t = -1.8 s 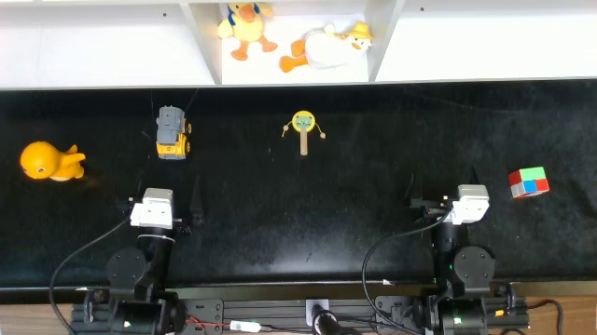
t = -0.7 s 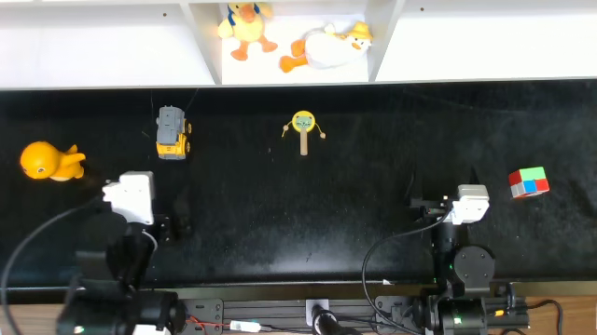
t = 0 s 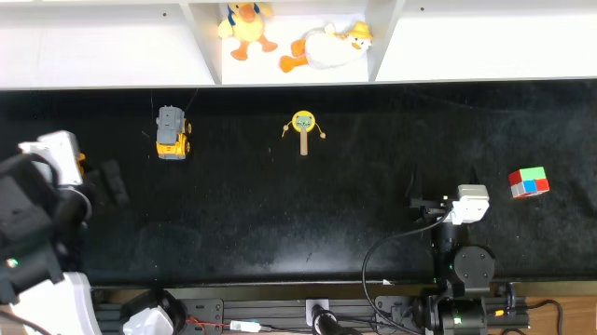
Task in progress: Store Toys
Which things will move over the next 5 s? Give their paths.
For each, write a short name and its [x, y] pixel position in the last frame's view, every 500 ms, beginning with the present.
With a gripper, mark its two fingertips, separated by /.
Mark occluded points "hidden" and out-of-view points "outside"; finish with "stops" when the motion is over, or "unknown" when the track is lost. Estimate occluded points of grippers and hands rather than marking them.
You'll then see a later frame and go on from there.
yellow dinosaur toy: [52, 162] [52, 162] [52, 162] [52, 162] [51, 162] [50, 141] [55, 108] [57, 88] [59, 73] [60, 63] [61, 62]
robot's left gripper: [68, 182]/[120, 166] [28, 158]/[82, 146] [10, 163]/[58, 146] [19, 159]/[65, 148] [41, 156]/[44, 156] [41, 148]/[44, 147] [42, 102]/[46, 101] [47, 81]/[50, 79] [46, 62]/[49, 61] stops

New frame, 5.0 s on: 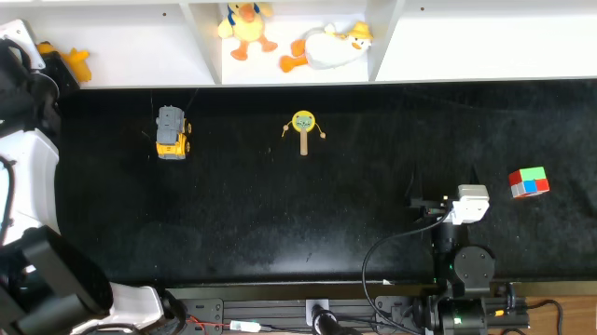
yellow and grey toy truck: [173, 133] [173, 133] [173, 133] [173, 133] [173, 133] [173, 133] [173, 133] [171, 132] [166, 131] [161, 129] [160, 87]
robot's left gripper: [49, 59]/[52, 58] [47, 52]/[50, 51] [49, 50]/[53, 49] [35, 51]/[64, 40] [33, 66]/[78, 48] [62, 133]/[112, 115] [145, 153]/[188, 143] [149, 143]/[184, 137] [154, 134]/[174, 131] [144, 139]/[165, 135] [143, 96]/[165, 93]

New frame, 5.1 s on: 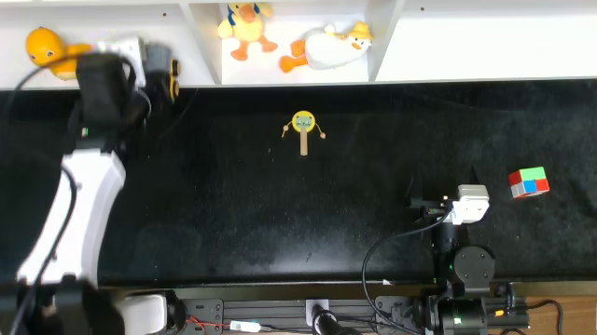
yellow and grey toy truck: [160, 73] [165, 47] stops
robot's left gripper: [144, 79]/[166, 76] [143, 53]/[178, 48] [115, 119]/[166, 110] [135, 169]/[185, 167] [137, 173]/[186, 172] stops
robot's right gripper: [419, 166]/[472, 166] [419, 166]/[472, 166] [419, 166]/[472, 166] [419, 166]/[472, 166] [419, 166]/[472, 166] [419, 166]/[472, 166] [402, 161]/[453, 158] [323, 150]/[370, 148] [285, 141]/[328, 142] [292, 147]/[329, 148] [304, 148]/[315, 148]

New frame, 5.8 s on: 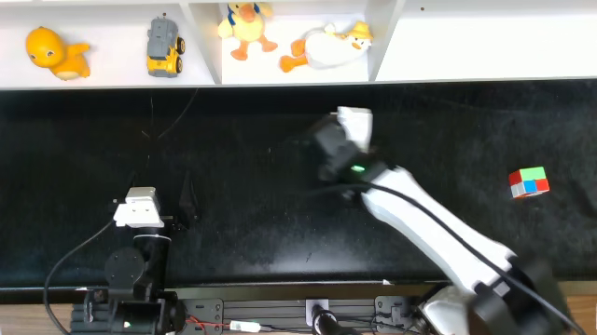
robot's right gripper: [346, 155]/[351, 155] [430, 150]/[435, 150] [421, 79]/[426, 78] [403, 70]/[416, 67] [401, 113]/[442, 105] [409, 169]/[461, 162] [425, 164]/[478, 162] [505, 195]/[558, 200] [502, 190]/[550, 188] [517, 187]/[555, 189] [524, 186]/[548, 189]

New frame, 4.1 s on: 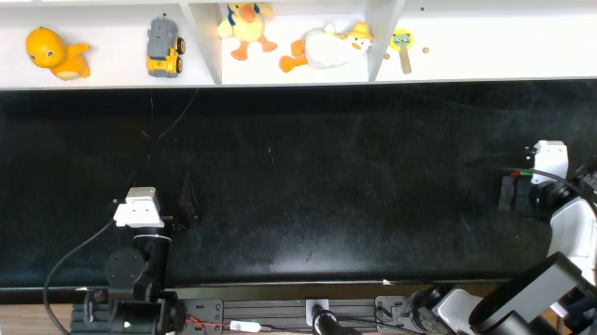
colourful puzzle cube: [529, 182] [531, 182] [532, 181] [512, 127] [519, 81] [516, 54] [507, 53] stops
robot's right gripper: [502, 190]/[550, 188] [521, 185]/[554, 188] [522, 184]/[547, 187] [502, 133]/[527, 135] [524, 76]/[551, 78] [509, 53]/[533, 55] [492, 60]/[540, 63] [448, 123]/[500, 126] [411, 154]/[463, 149] [414, 168]/[467, 164] [414, 168]/[467, 164]

